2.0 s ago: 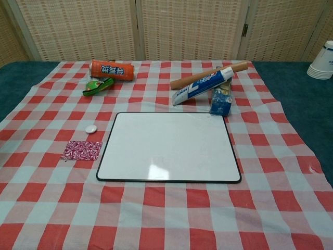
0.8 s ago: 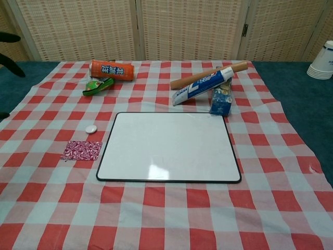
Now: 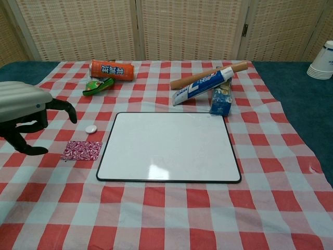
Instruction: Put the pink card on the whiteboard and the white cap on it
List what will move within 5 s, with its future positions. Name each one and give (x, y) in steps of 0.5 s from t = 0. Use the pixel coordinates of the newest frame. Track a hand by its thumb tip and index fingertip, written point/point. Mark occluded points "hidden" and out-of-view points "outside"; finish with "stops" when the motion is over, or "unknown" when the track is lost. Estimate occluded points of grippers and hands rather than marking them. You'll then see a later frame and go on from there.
pink patterned card: (82, 151) (82, 151) (82, 151) (82, 151) (82, 151) (82, 151) (82, 151) (84, 146) (106, 131) (156, 130) (161, 138)
robot hand: (47, 151)/(75, 122) (67, 156)/(88, 129) (69, 159)/(85, 133) (71, 162)/(85, 136) (70, 160)/(84, 135) (72, 162)/(84, 138) (73, 161)/(83, 140) (75, 155)/(84, 136) (96, 139)/(105, 120) (146, 139)/(154, 119) (153, 146)/(158, 125)

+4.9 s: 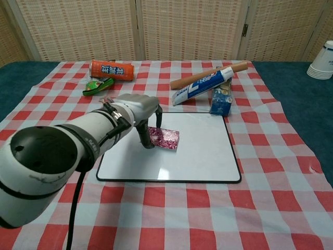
white round cap: hidden hidden (91, 129) (91, 129) (91, 129) (91, 129) (91, 129) (91, 129) (92, 126) (118, 123) (142, 126)
robot hand: (153, 146)/(158, 128) (145, 142)/(152, 118) (111, 133)/(116, 118) (93, 131)/(98, 120) (93, 132)/(98, 121) (93, 133)/(98, 122) (93, 136)/(97, 125) (91, 134)/(94, 124) (91, 132)/(93, 121) (115, 129)/(118, 118) (139, 133)/(142, 121)

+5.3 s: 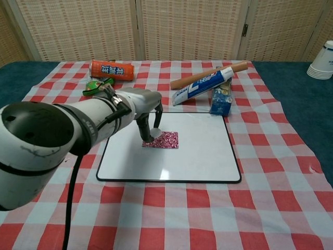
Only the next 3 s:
white round cap: (156, 133) (163, 130) (165, 131) (166, 136) (166, 139) stops
robot hand: (152, 140)/(156, 128) (160, 137)/(163, 125) (162, 138)/(165, 126) (163, 136)/(167, 119) (139, 104)/(143, 85) outside outside

